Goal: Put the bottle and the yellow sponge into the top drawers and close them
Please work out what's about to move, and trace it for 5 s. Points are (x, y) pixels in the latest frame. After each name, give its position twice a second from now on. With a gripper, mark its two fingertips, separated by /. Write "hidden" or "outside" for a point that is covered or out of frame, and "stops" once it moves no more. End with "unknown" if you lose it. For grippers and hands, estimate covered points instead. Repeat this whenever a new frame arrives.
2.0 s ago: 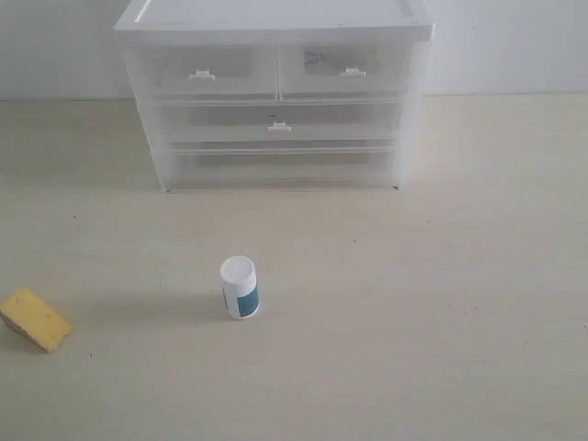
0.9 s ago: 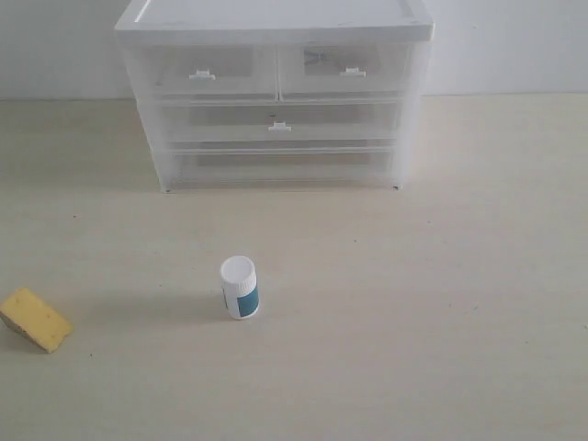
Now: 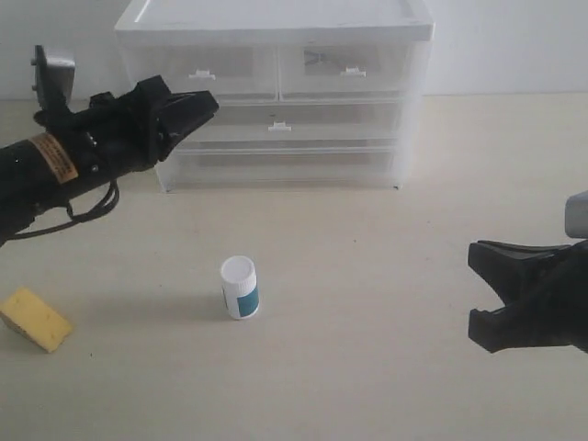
yellow sponge wedge: (36, 320) (36, 320) (36, 320) (36, 320) (36, 320) (36, 320) (36, 320) hidden (36, 320) (66, 298) (95, 266)
small clear plastic drawer: (208, 71) (208, 71) (208, 71) (203, 88) (198, 106) (193, 124) stops
left gripper: (209, 95)/(216, 107) (214, 64)/(207, 96) (218, 76)/(216, 90) (214, 124)/(215, 143) (210, 171)/(214, 195) (207, 219)/(213, 248) outside outside outside outside outside
right gripper: (471, 254)/(481, 244) (471, 252)/(481, 243) (470, 249)/(480, 240) (447, 256)/(456, 246) (423, 262)/(432, 251) (399, 269)/(408, 257) (145, 375)/(182, 343) (9, 367)/(60, 317) (18, 335)/(64, 299) (33, 303)/(81, 280) (55, 273)/(112, 243)

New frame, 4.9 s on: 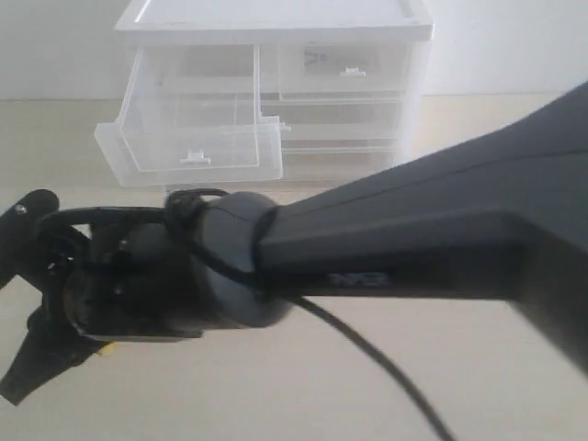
yellow sponge wedge: (81, 311) (151, 90) (193, 122) (193, 127) (193, 127) hidden hidden hidden hidden hidden (195, 109)
small clear plastic drawer: (193, 124) (193, 124) (193, 124) (191, 126) (191, 124) (193, 118) (195, 111) (196, 106) stops
right gripper: (39, 322)/(99, 289) (121, 81)/(162, 57) (149, 105)/(204, 92) (173, 102)/(214, 86) (155, 169)/(168, 162) (161, 152)/(174, 146) (167, 134)/(179, 129) (173, 126)/(185, 121) (171, 123)/(183, 118) (159, 110)/(172, 104) (156, 101)/(169, 95)

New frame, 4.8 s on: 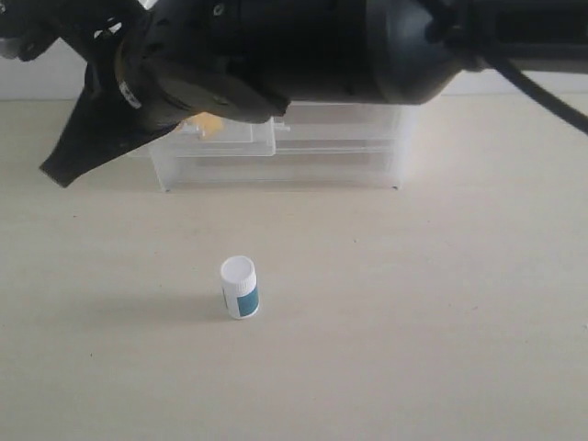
yellow sponge wedge: (195, 109) hidden hidden hidden (202, 66) stops
small clear plastic drawer: (192, 107) (196, 96) (201, 86) (206, 74) stops
right gripper: (152, 103)/(165, 96) (162, 98)/(175, 93) (172, 94)/(184, 89) (186, 83)/(196, 80) (204, 58)/(214, 55) (283, 57)/(300, 43) (384, 87)/(397, 59) (371, 99)/(367, 76) (358, 92)/(356, 78) (349, 89)/(348, 79) (349, 90)/(345, 73)

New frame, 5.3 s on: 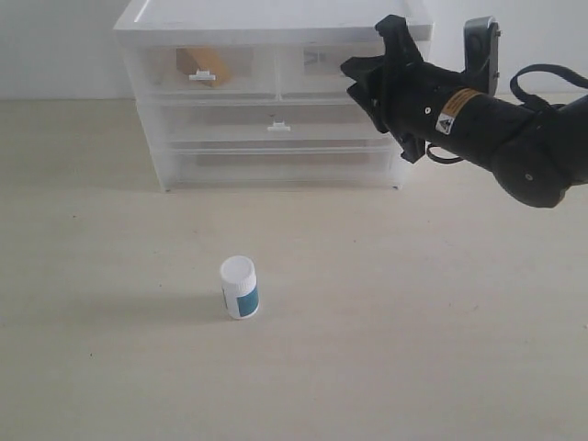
white bottle with teal label: (240, 288) (240, 288) (240, 288) (240, 288) (240, 288) (240, 288) (243, 254) (251, 170) (258, 103) hidden (344, 135)
small clear plastic drawer: (344, 69) (344, 69) (344, 69) (359, 115) (362, 126) stops
right gripper: (350, 91)/(344, 67) (349, 86)/(344, 70) (347, 85)/(344, 72) (357, 160)/(355, 147) (351, 209)/(319, 169) (263, 265)/(281, 234) (215, 262)/(265, 237) (228, 171)/(280, 144) (258, 88)/(309, 65) (336, 42)/(383, 48) (334, 45)/(395, 63)

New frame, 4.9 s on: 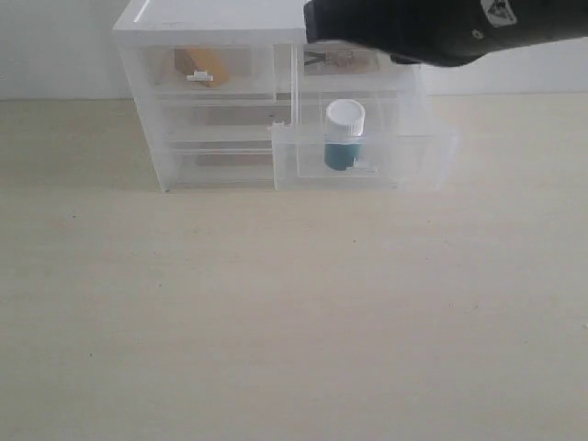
white bottle with teal label: (344, 135) (344, 135) (392, 143) hidden hidden hidden hidden (393, 139) hidden hidden hidden
small clear plastic drawer: (362, 126) (362, 126) (366, 126) (366, 126) (366, 126) (366, 126) (366, 124) (366, 118) (358, 100) (350, 81) (344, 69)
right gripper: (335, 33)/(401, 57) (326, 92)/(372, 87) (404, 115)/(418, 115) (366, 143)/(379, 138) (372, 116)/(386, 111) (353, 140)/(366, 134) (354, 119)/(367, 113) (365, 77)/(377, 73) (355, 72)/(367, 68) (346, 67)/(357, 63) (381, 78)/(396, 70)

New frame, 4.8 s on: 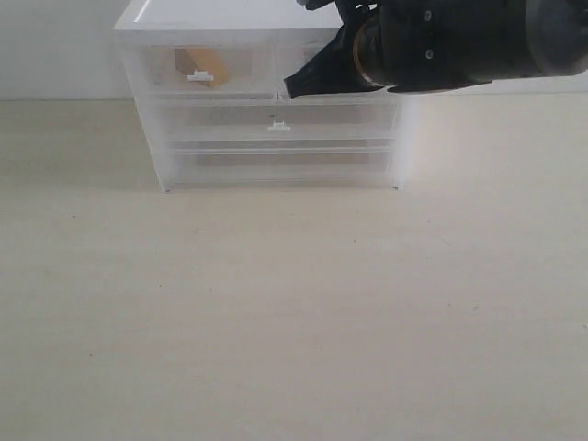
right gripper: (344, 61)/(355, 57) (423, 98)/(443, 85) (496, 178)/(512, 163) (518, 251)/(530, 238) (531, 302)/(543, 289) outside outside outside outside outside outside

